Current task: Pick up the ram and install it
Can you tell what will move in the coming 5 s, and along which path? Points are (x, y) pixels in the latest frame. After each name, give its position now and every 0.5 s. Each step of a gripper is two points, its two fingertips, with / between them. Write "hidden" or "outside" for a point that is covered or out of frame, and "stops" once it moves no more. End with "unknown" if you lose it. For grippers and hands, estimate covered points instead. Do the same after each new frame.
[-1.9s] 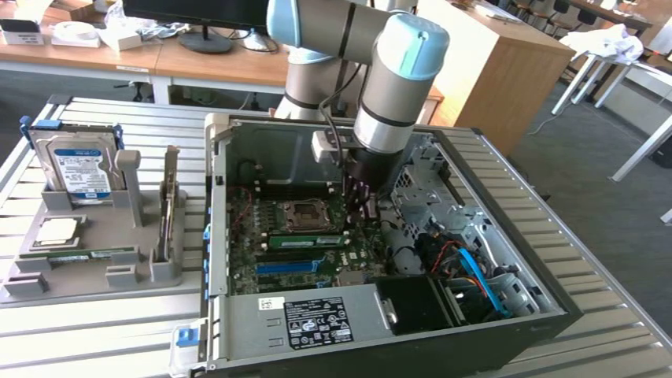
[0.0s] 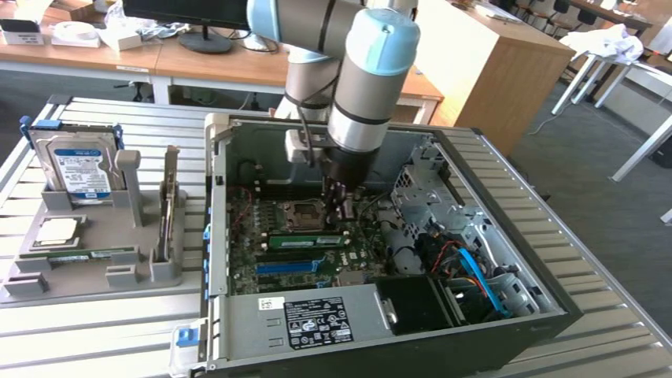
gripper: (328, 229)/(328, 229) (321, 229)/(321, 229) (314, 230)/(314, 230) (307, 230)/(307, 230) (302, 230)/(302, 230) (298, 230)/(298, 230) stops

